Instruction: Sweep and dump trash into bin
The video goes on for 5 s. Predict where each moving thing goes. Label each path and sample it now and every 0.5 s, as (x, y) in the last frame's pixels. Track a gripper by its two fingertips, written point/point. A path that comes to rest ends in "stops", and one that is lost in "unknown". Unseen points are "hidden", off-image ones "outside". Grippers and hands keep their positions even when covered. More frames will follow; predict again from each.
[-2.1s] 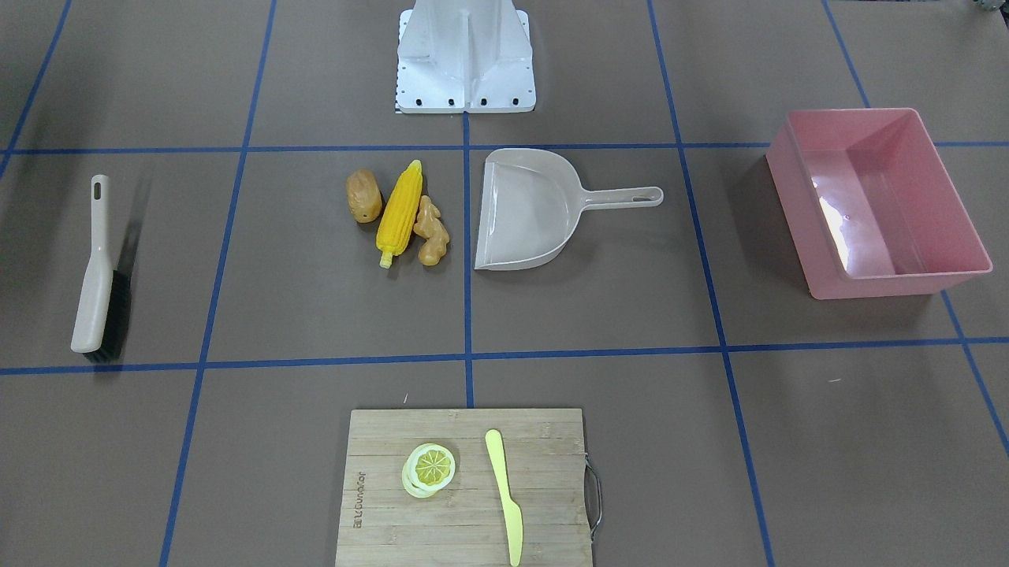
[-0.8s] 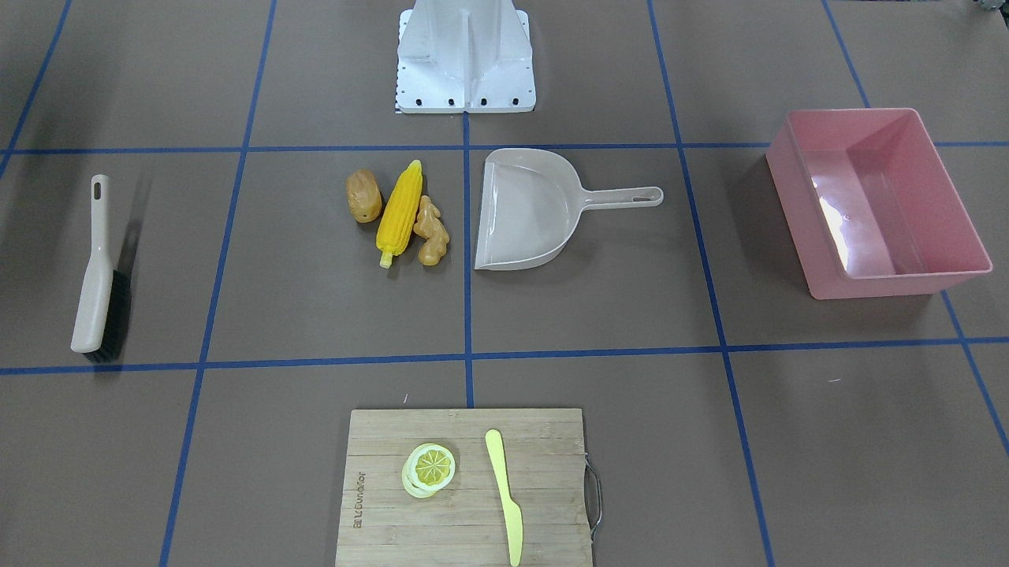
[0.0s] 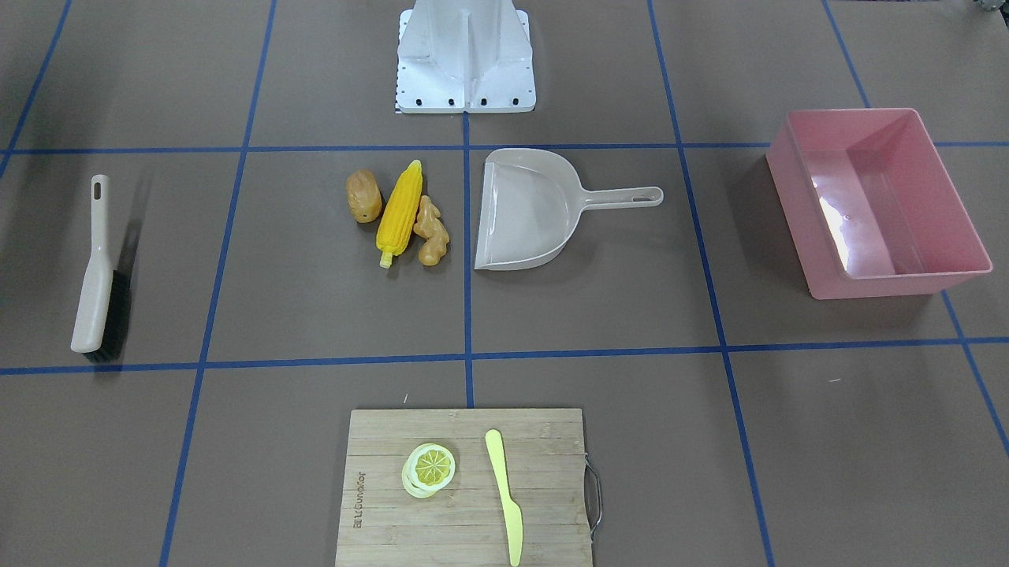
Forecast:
white brush with black bristles: (98, 285) (98, 285) (98, 285) (98, 285) (98, 285) (98, 285) (97, 287) (96, 291) (100, 291) (122, 285) (143, 279)
robot's left gripper: outside outside outside outside outside/(964, 183) (885, 217)/(816, 188) (742, 231)/(696, 188) (647, 209)/(621, 163) (631, 215)/(619, 169) (624, 229)/(615, 184) (629, 230)/(621, 186)
robot's right gripper: outside outside (66, 252)/(4, 255) (133, 243)/(74, 245) (144, 240)/(86, 240) (139, 238)/(101, 238) (132, 235)/(115, 235) (131, 238)/(115, 238) (136, 239)/(119, 240) (141, 236)/(123, 237) (174, 226)/(157, 230)

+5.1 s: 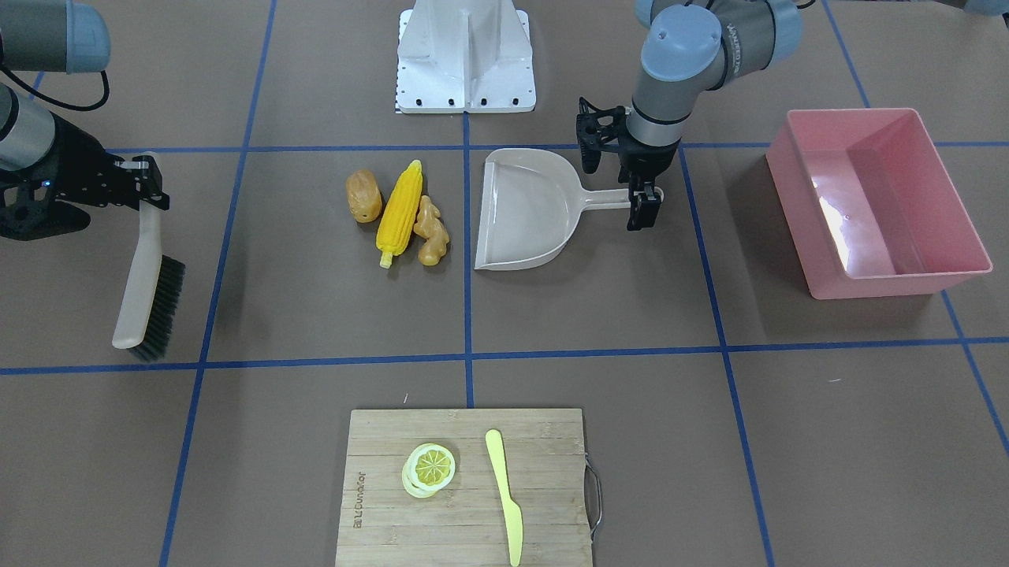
white brush with black bristles: (148, 277) (197, 248) (245, 219) (279, 201) (310, 183) (313, 172) (317, 161) (329, 159) (347, 162) (365, 164) (388, 167)
white dustpan: (539, 208) (539, 208) (539, 208) (536, 209) (531, 209) (520, 207) (509, 205) stops
brown potato: (364, 195) (364, 195) (364, 195) (364, 195) (364, 195) (364, 195) (364, 195) (371, 194) (382, 193) (395, 191) (420, 187)
yellow corn cob: (400, 213) (400, 213) (400, 213) (400, 213) (400, 213) (400, 213) (400, 213) (405, 213) (411, 214) (418, 215) (432, 219)
robot's left gripper: (632, 230)/(623, 186) (628, 234)/(620, 191) (624, 236)/(618, 199) (614, 218)/(612, 202) (608, 215)/(606, 198) (589, 218)/(588, 202) (583, 216)/(582, 200) (582, 210)/(581, 194) stops
robot's right gripper: (178, 220)/(161, 223) (194, 190)/(179, 194) (256, 160)/(242, 164) (283, 142)/(270, 146) (328, 129)/(315, 132) (329, 117)/(316, 120) (329, 108)/(316, 111) (343, 106)/(330, 109) (364, 112)/(352, 115) (373, 113)/(360, 117) (400, 121)/(387, 125)

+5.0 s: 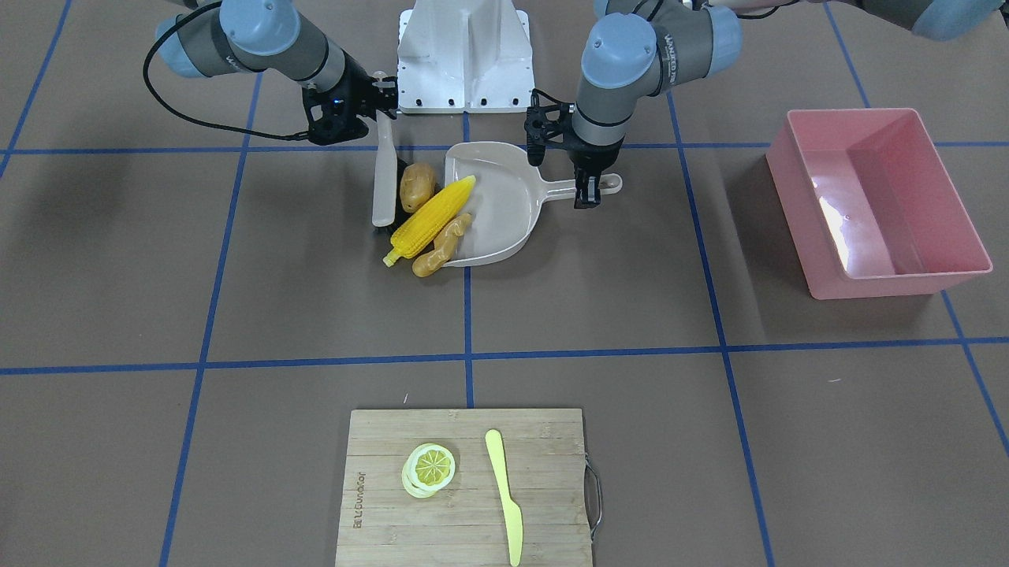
white brush with black bristles: (386, 167) (419, 163) (449, 159) (443, 155) (438, 152) (416, 170) (391, 191) (380, 205) (393, 206) (407, 206) (399, 198)
white dustpan: (503, 200) (502, 200) (501, 200) (499, 198) (497, 196) (494, 194) (491, 193) (487, 194) (484, 198) (480, 203) (481, 206)
brown potato: (418, 187) (455, 181) (489, 175) (489, 173) (489, 170) (486, 170) (482, 169) (476, 169) (466, 171) (457, 173) (455, 175)
yellow corn cob: (430, 219) (453, 221) (474, 223) (474, 221) (473, 218) (470, 216) (467, 214) stops
tan ginger root: (445, 244) (456, 245) (467, 246) (466, 243) (465, 241) (462, 240) (458, 240) (458, 239) (464, 238) stops
robot's left gripper: (579, 209)/(578, 193) (578, 210)/(577, 193) (578, 209)/(577, 193) (575, 207)/(575, 191) (575, 206)/(574, 190) (572, 204)/(572, 187) (566, 201)/(566, 184) (560, 201)/(560, 185) (554, 198)/(553, 183) stops
robot's right gripper: (398, 121)/(385, 124) (436, 117)/(423, 120) (462, 109)/(448, 111) (470, 105)/(457, 107) (458, 97)/(444, 99) (424, 108)/(409, 110) (386, 146)/(371, 151) (359, 172)/(345, 179) (357, 191)/(344, 198) (388, 168)/(374, 175) (403, 151)/(389, 156)

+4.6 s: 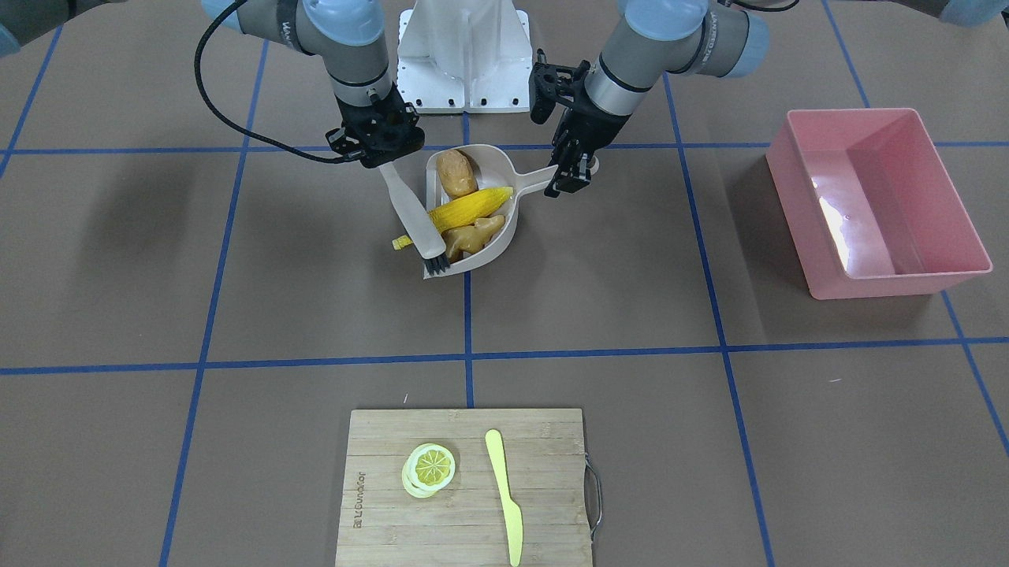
white brush with black bristles: (408, 206) (398, 197) (388, 187) (377, 181) (362, 188) (341, 199) (314, 213) (287, 228) (247, 242) (197, 255) (150, 268)
white dustpan: (479, 203) (482, 207) (484, 210) (483, 212) (473, 208) (472, 209) (479, 214) (486, 218) (488, 224) (486, 230) (484, 237)
brown potato: (456, 173) (454, 175) (453, 177) (450, 177) (437, 172) (436, 174) (442, 180) (448, 186) (451, 192) (450, 198) (449, 204)
yellow corn cob: (459, 213) (460, 213) (461, 213) (459, 212) (445, 208) (409, 243) (356, 308) (304, 372) (277, 410) (274, 425) (271, 439)
tan ginger root: (471, 236) (471, 239) (471, 242) (469, 243) (458, 239) (458, 241) (466, 246) (473, 251) (476, 257) (476, 263) (476, 270)
robot's left gripper: (549, 198)/(548, 183) (552, 200)/(551, 185) (554, 202)/(552, 187) (553, 202)/(551, 186) (543, 196)/(540, 180) (543, 196)/(540, 180) (546, 198)/(542, 182) (556, 203)/(552, 187) (565, 211)/(561, 195) (564, 219)/(560, 203) (559, 224)/(555, 208)
robot's right gripper: (392, 165)/(378, 172) (402, 149)/(388, 155) (382, 137)/(367, 142) (363, 138)/(348, 142) (348, 144)/(333, 148) (333, 150)/(318, 153) (312, 130)/(296, 133) (288, 150)/(271, 153) (255, 228)/(237, 231) (220, 228)/(201, 229) (181, 214)/(164, 214)

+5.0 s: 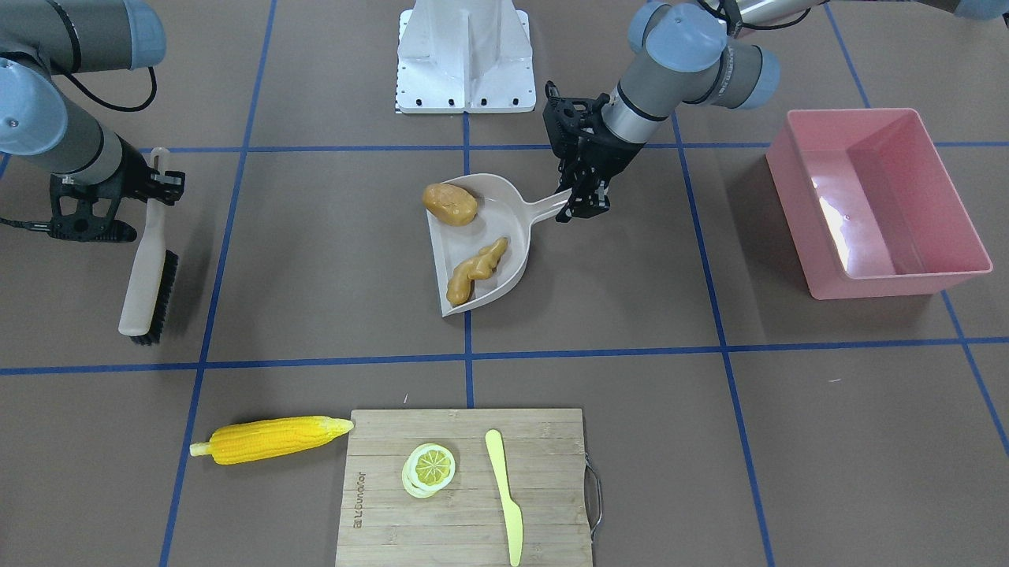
white brush with black bristles: (150, 268) (146, 277) (144, 285) (148, 291) (152, 297) (150, 343) (147, 396) (154, 431) (177, 433) (207, 413) (239, 384)
white dustpan: (484, 236) (476, 247) (468, 257) (462, 263) (457, 268) (448, 268) (439, 266) (433, 261) (430, 252) (437, 267) (450, 293)
brown potato: (449, 203) (436, 215) (424, 227) (416, 232) (408, 237) (402, 231) (397, 224) (404, 219) (432, 218) (447, 234) (457, 258)
yellow corn cob: (271, 439) (271, 439) (271, 439) (271, 439) (271, 439) (271, 439) (271, 439) (272, 438) (274, 436) (289, 424) (309, 410)
tan ginger root: (476, 269) (469, 282) (462, 293) (457, 298) (453, 303) (450, 303) (448, 303) (447, 299) (447, 288) (458, 300) (473, 321)
robot's left gripper: (559, 224)/(555, 208) (550, 232)/(544, 216) (542, 236)/(535, 220) (538, 239)/(530, 222) (533, 242)/(524, 226) (528, 243)/(518, 227) (525, 249)/(514, 233) (521, 246)/(509, 229) (518, 239)/(506, 221) (526, 256)/(514, 240) (533, 269)/(520, 253)
robot's right gripper: (182, 213)/(164, 212) (176, 231)/(159, 232) (174, 233)/(158, 234) (174, 235)/(157, 236) (181, 240)/(164, 241) (168, 274)/(150, 279) (158, 343)/(140, 350) (167, 375)/(147, 383) (188, 371)/(170, 379) (208, 354)/(190, 361) (248, 319)/(231, 325)

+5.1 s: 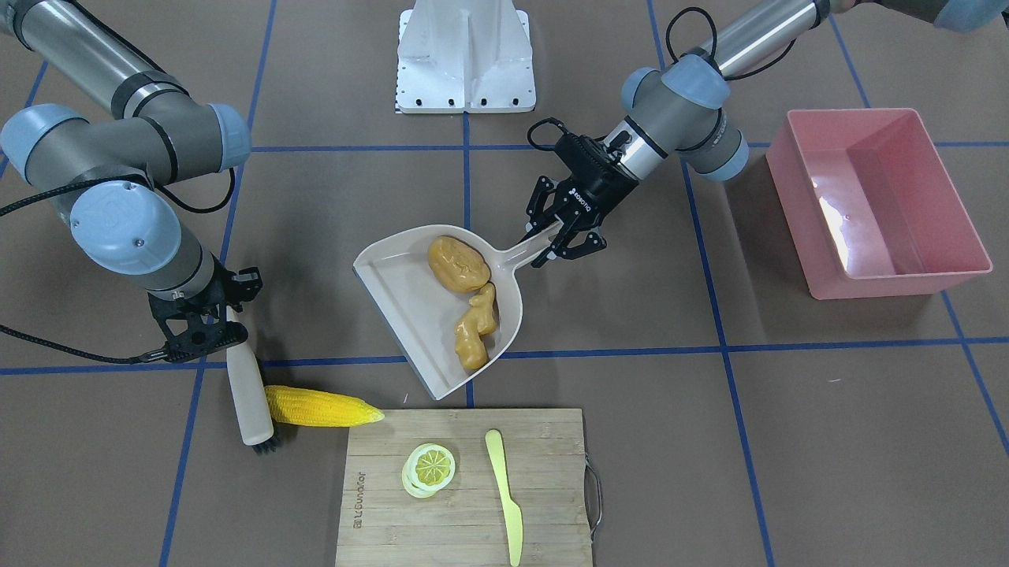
white brush with black bristles: (246, 378) (250, 371) (266, 354) (283, 336) (300, 318) (278, 320) (241, 334) (239, 335) (256, 327) (262, 325) (253, 330)
white dustpan: (452, 299) (462, 306) (458, 313) (452, 320) (445, 327) (435, 311) (429, 300) (431, 296) (438, 294) (448, 293) (455, 293)
brown potato: (459, 263) (467, 272) (462, 279) (455, 285) (447, 292) (438, 278) (432, 268) (435, 264) (441, 262) (450, 261) (455, 260)
yellow corn cob: (314, 406) (319, 403) (331, 395) (343, 386) (355, 376) stops
tan ginger root: (476, 326) (486, 332) (482, 337) (475, 342) (469, 347) (456, 332) (450, 322) (454, 318) (461, 316) (472, 314) (480, 311)
robot's left gripper: (533, 270)/(521, 254) (539, 274)/(526, 259) (540, 285)/(528, 270) (529, 289)/(516, 276) (519, 288)/(506, 274) (508, 276)/(496, 262) (502, 268)/(491, 254) (506, 261)/(494, 247) (513, 259)/(501, 246) (520, 253)/(508, 240) (531, 249)/(518, 235)
robot's right gripper: (250, 316)/(233, 322) (255, 311)/(239, 317) (261, 303)/(244, 309) (274, 277)/(257, 282) (313, 253)/(297, 256) (310, 253)/(293, 256) (246, 274)/(229, 278) (252, 279)/(236, 284) (270, 263)/(255, 268) (275, 260)/(260, 265) (267, 264)/(252, 268)

